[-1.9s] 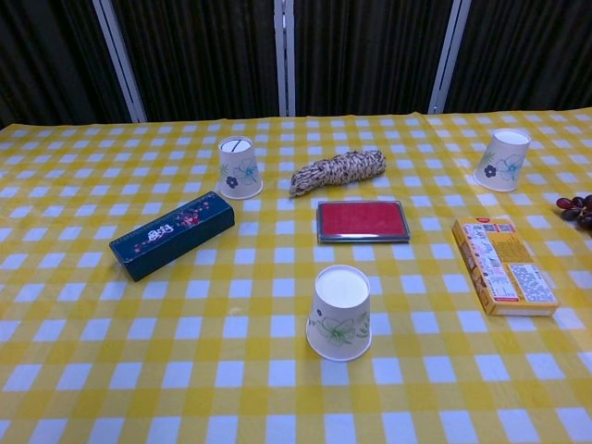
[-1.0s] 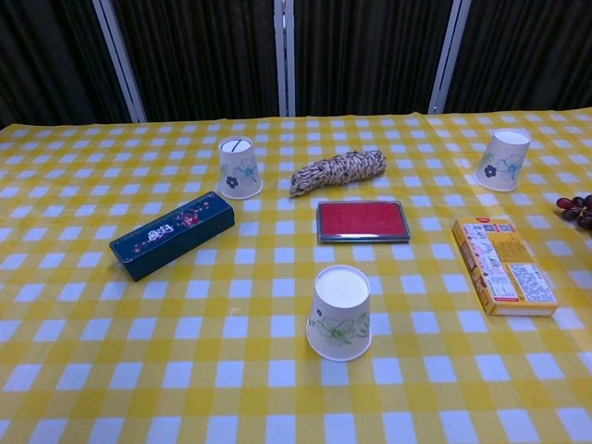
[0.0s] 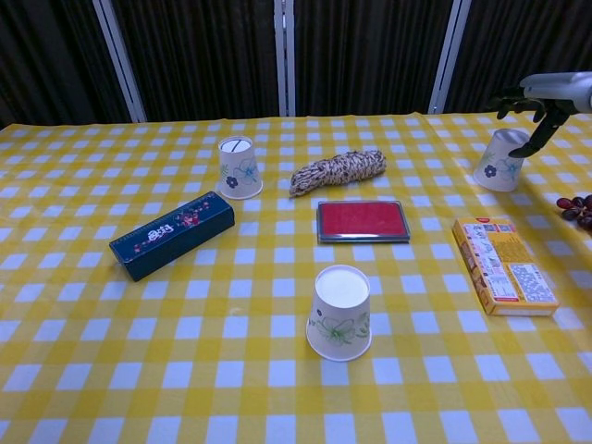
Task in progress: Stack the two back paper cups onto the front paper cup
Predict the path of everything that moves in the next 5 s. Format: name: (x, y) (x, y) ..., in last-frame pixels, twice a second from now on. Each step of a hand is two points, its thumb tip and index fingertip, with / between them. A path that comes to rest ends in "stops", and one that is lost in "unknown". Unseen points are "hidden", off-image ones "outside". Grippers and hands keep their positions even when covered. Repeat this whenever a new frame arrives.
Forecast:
white floral paper cup: (502, 161) (501, 159) (488, 150) (442, 134) (401, 191) (364, 236) (355, 256) (344, 292) (340, 303) stops
right robot hand: (510, 154)/(488, 108) (505, 150)/(490, 125) (495, 137)/(481, 120) (463, 117)/(433, 93) (431, 178)/(381, 152) (389, 228)/(338, 201) (380, 251)/(328, 226) (402, 288)/(296, 215) (484, 258)/(360, 158) outside outside

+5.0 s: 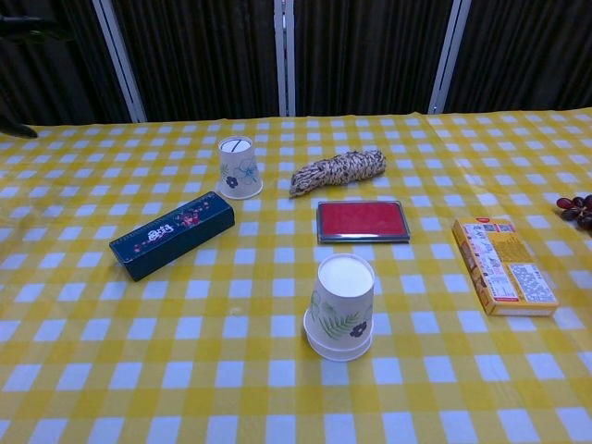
floral paper cup with black line: (240, 168) (240, 168) (240, 168) (240, 168) (238, 164) (246, 146) (276, 143) (311, 194) (332, 227) (339, 250) (339, 289)
left robot hand: (36, 135)/(73, 37) (174, 142)/(201, 86) (200, 158)/(216, 124) (228, 164)/(242, 134) (243, 162)/(255, 137) (249, 142)/(256, 113) (274, 140)/(287, 109) (306, 194)/(332, 157) (327, 234)/(360, 193) (334, 260)/(368, 220) (323, 311)/(379, 265)

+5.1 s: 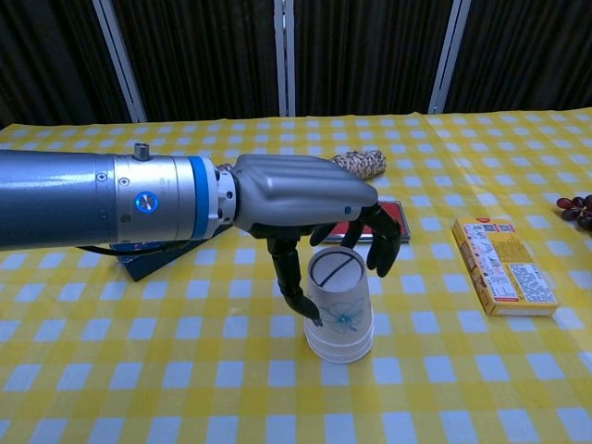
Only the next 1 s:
left robot hand: (320, 323)/(381, 275) (301, 280)/(401, 181) (53, 176)/(97, 55)

